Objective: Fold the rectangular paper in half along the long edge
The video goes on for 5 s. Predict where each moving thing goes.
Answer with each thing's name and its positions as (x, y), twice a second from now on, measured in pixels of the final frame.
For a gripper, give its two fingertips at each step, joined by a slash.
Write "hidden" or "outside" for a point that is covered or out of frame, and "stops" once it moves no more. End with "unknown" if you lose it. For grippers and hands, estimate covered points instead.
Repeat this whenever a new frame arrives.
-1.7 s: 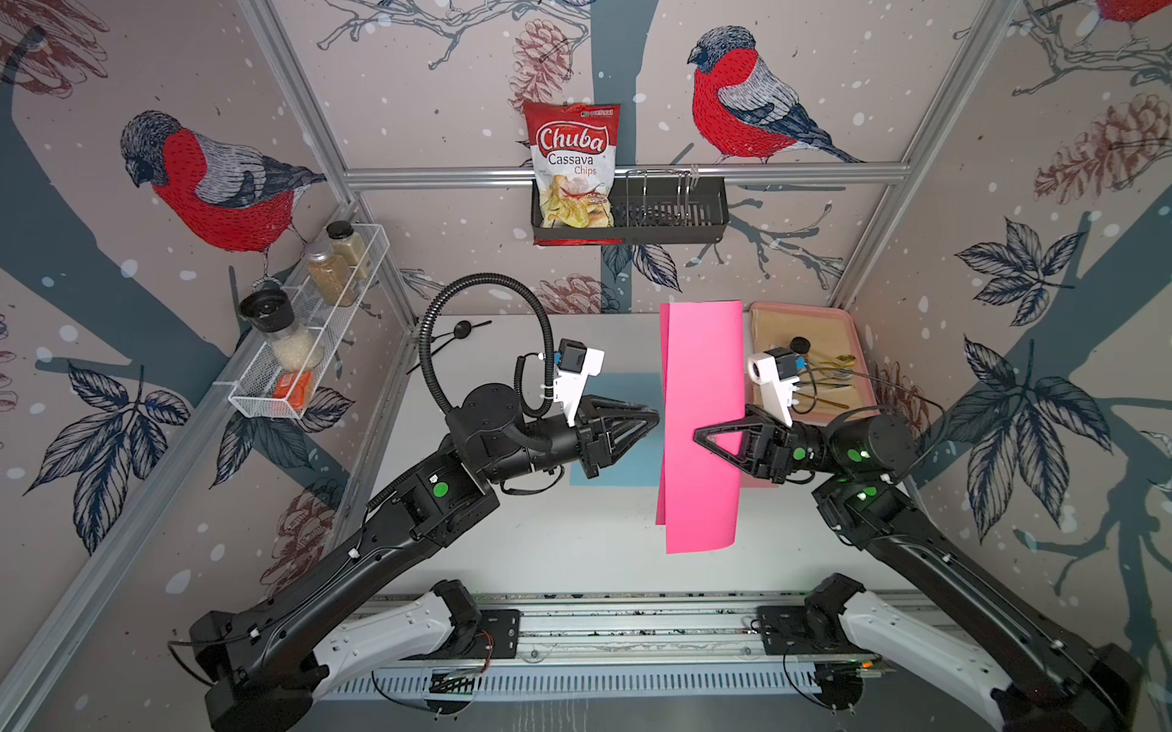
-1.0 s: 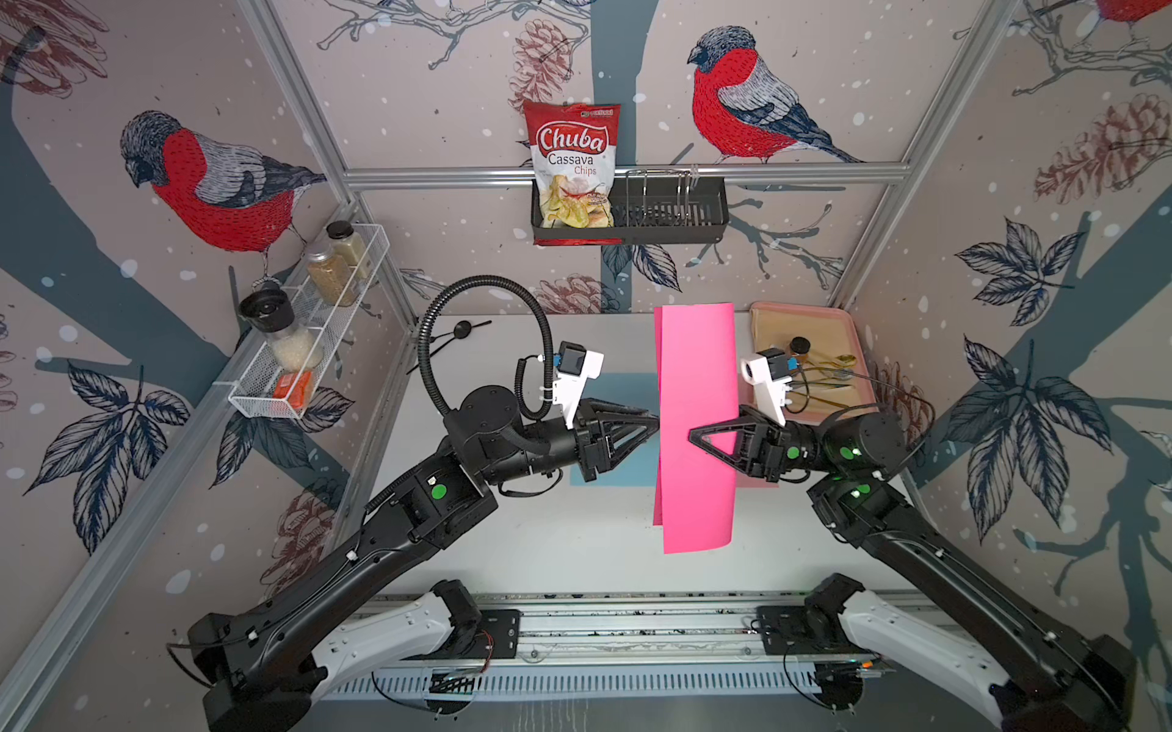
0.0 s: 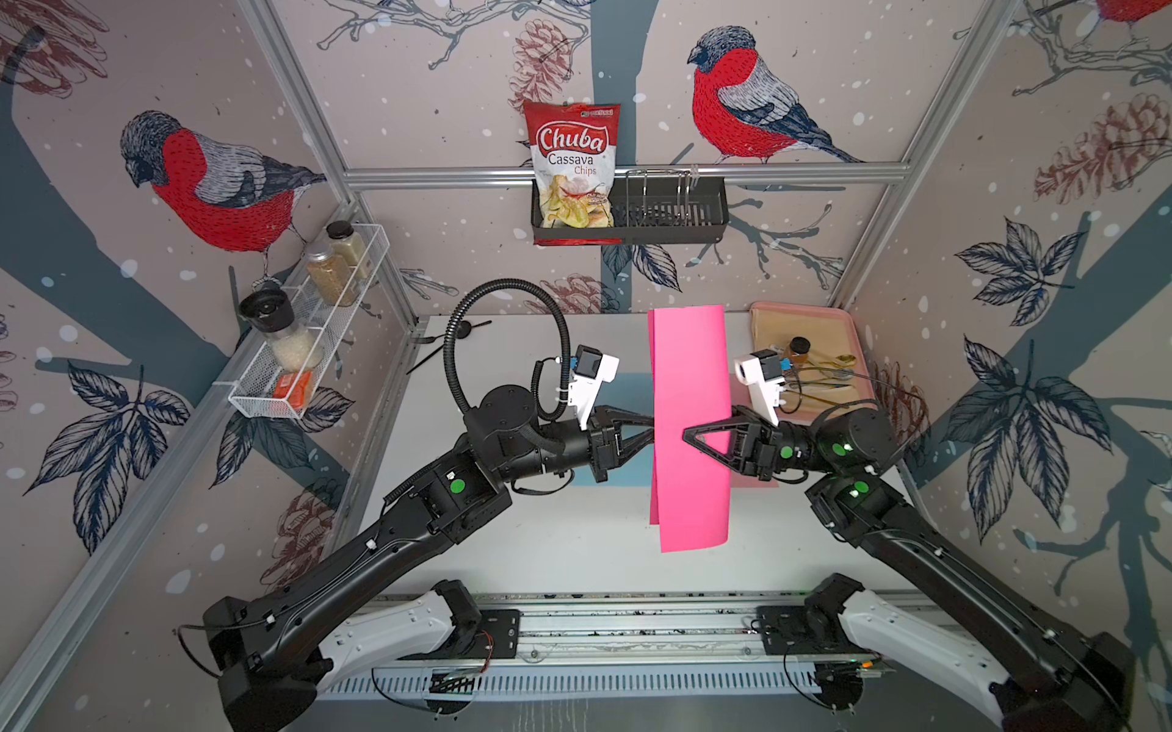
robot's left gripper: (665, 425)/(665, 426) (664, 425)/(664, 426) (664, 426)/(664, 427) (657, 418)/(663, 426) (640, 413)/(648, 421) (644, 420)/(652, 428) (654, 425)/(654, 425) (660, 424)/(660, 425) (662, 424)/(662, 424) (662, 425)/(662, 425) (653, 419)/(661, 427)

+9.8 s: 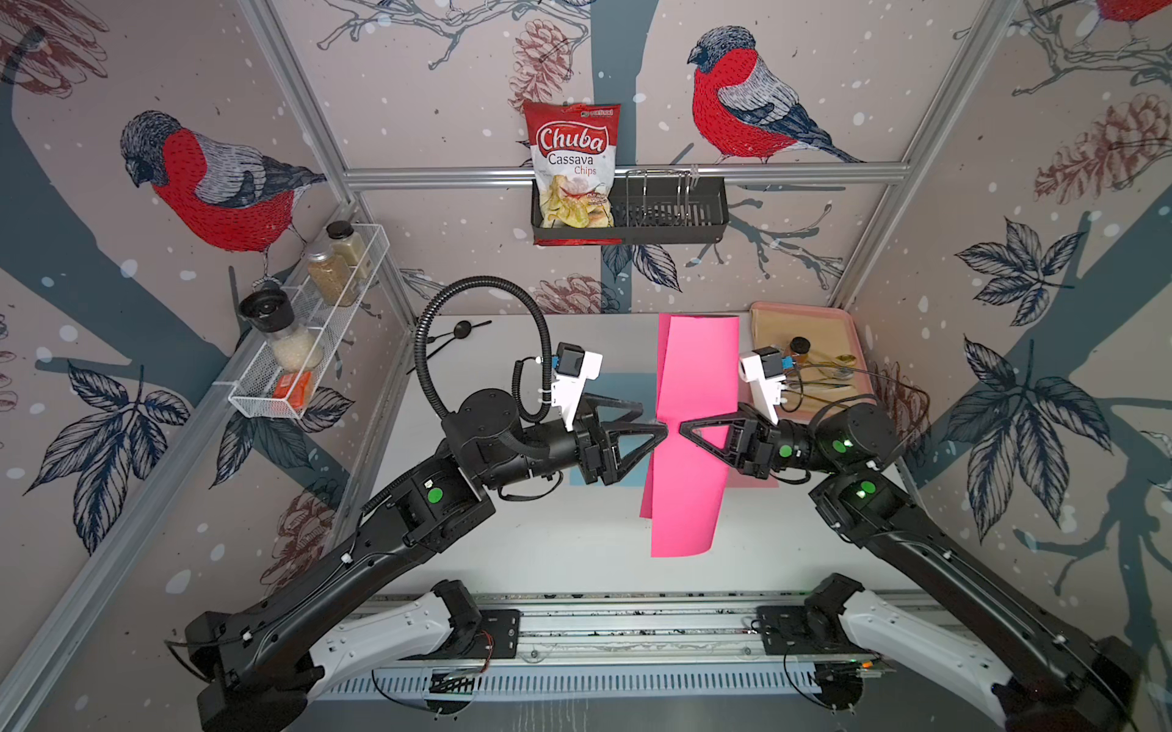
robot's left gripper: (644, 409)/(665, 432) (641, 409)/(670, 436) (662, 421)/(668, 427) stops

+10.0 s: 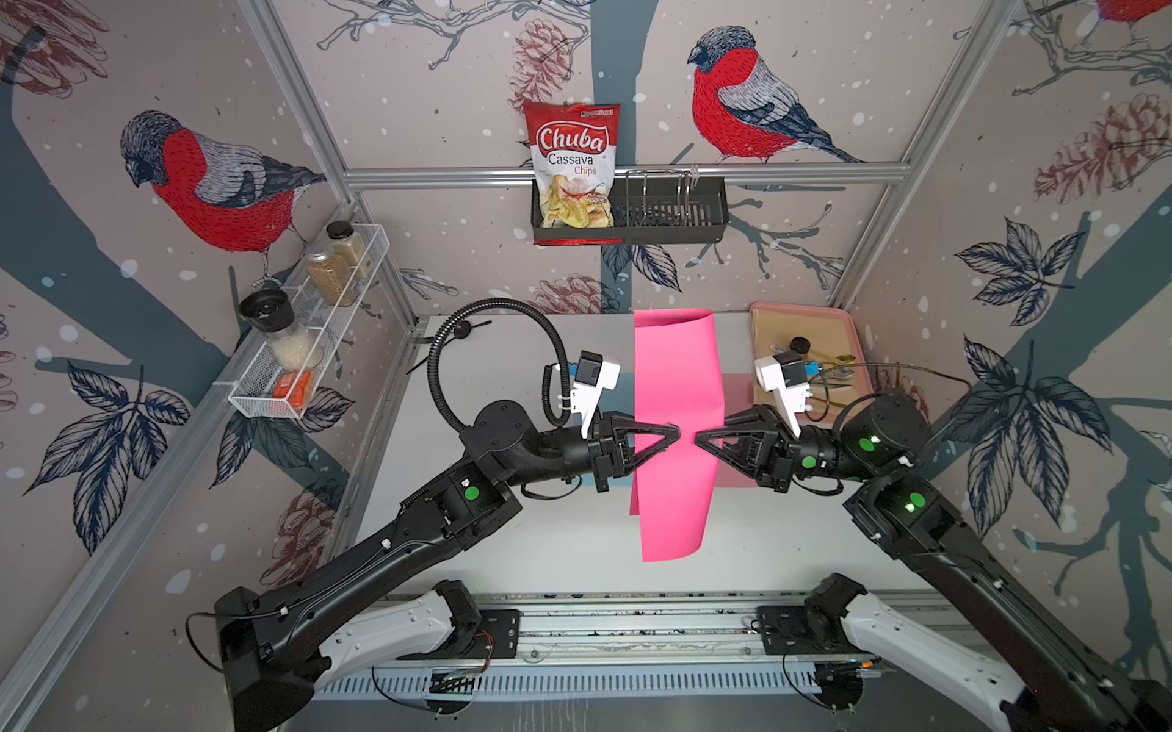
robot's right gripper: (697, 437)/(695, 432) (695, 431)/(695, 430) (694, 424)/(694, 424) (691, 433)/(691, 433) (698, 426)/(698, 426) (705, 422)/(705, 421) (710, 405)/(710, 405) (714, 389)/(714, 389) (715, 375)/(715, 375) (719, 364)/(719, 364) (723, 351)/(722, 349)

